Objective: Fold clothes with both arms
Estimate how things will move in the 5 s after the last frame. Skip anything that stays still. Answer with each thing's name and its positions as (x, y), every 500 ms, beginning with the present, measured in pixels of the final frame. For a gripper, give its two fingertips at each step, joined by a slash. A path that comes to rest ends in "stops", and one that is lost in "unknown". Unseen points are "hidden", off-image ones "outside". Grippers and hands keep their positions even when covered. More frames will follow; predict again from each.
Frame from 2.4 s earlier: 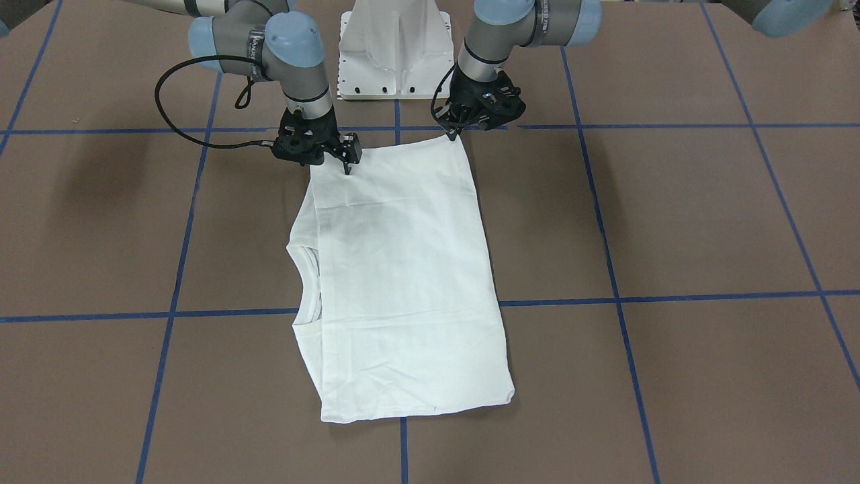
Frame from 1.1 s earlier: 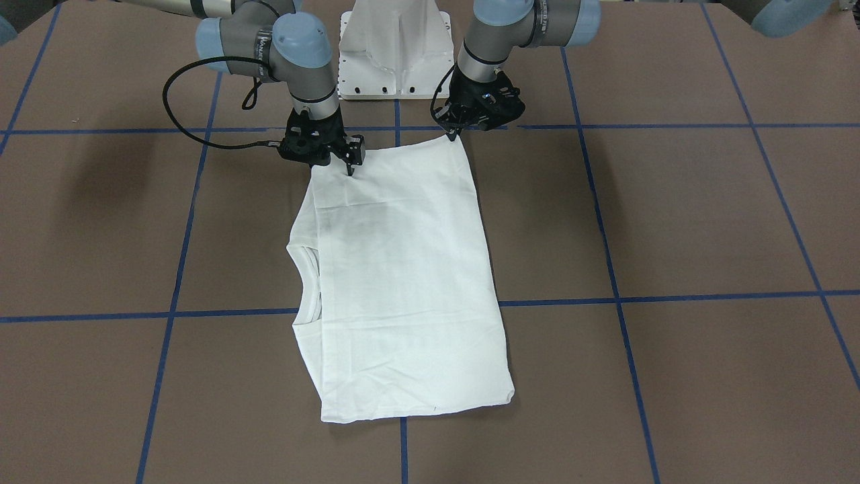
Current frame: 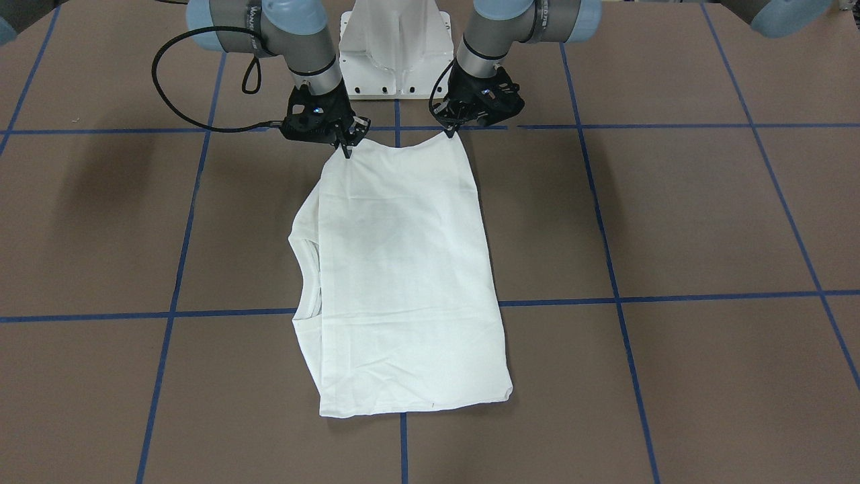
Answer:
white t-shirt: (400, 280) (399, 230) (398, 202) (399, 210) (400, 218) (401, 230) (402, 243) (401, 247) stops
robot's left gripper: (450, 135)/(449, 135) (448, 95)/(448, 95) (450, 54)/(450, 54) (455, 70)/(454, 70) (473, 111)/(472, 111) (475, 150)/(474, 150) (484, 190)/(483, 190) (480, 224)/(479, 224) (479, 234)/(478, 235) (484, 238)/(472, 242) (519, 239)/(479, 255)
robot's right gripper: (347, 156)/(343, 156) (344, 119)/(339, 118) (350, 78)/(346, 78) (350, 105)/(345, 105) (353, 145)/(348, 145) (354, 176)/(350, 176) (357, 207)/(352, 206) (353, 234)/(348, 233) (354, 250)/(349, 249) (363, 259)/(339, 254) (375, 263)/(328, 254)

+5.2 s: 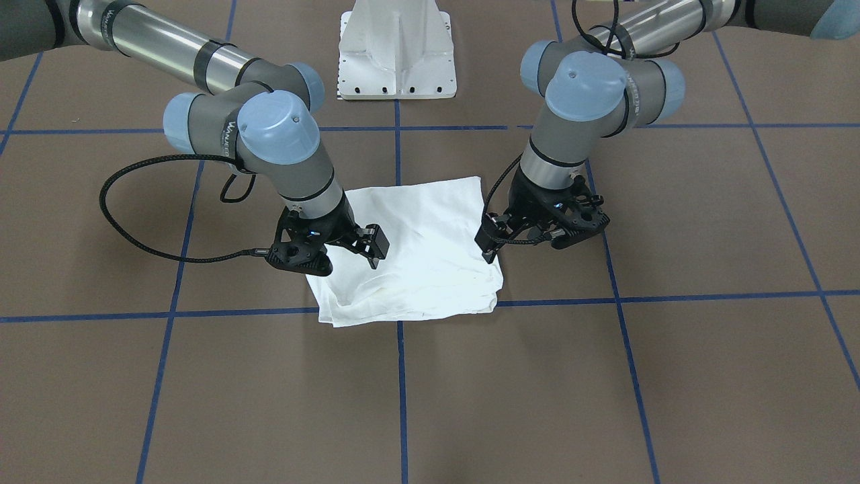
robot's left gripper: (532, 244)/(490, 259) (618, 259)/(571, 268) (755, 260)/(701, 262) (857, 237)/(799, 233) outside outside outside outside outside stops
robot's right gripper: (371, 266)/(323, 259) (273, 306)/(217, 308) (108, 303)/(45, 314) outside outside outside outside outside outside outside outside

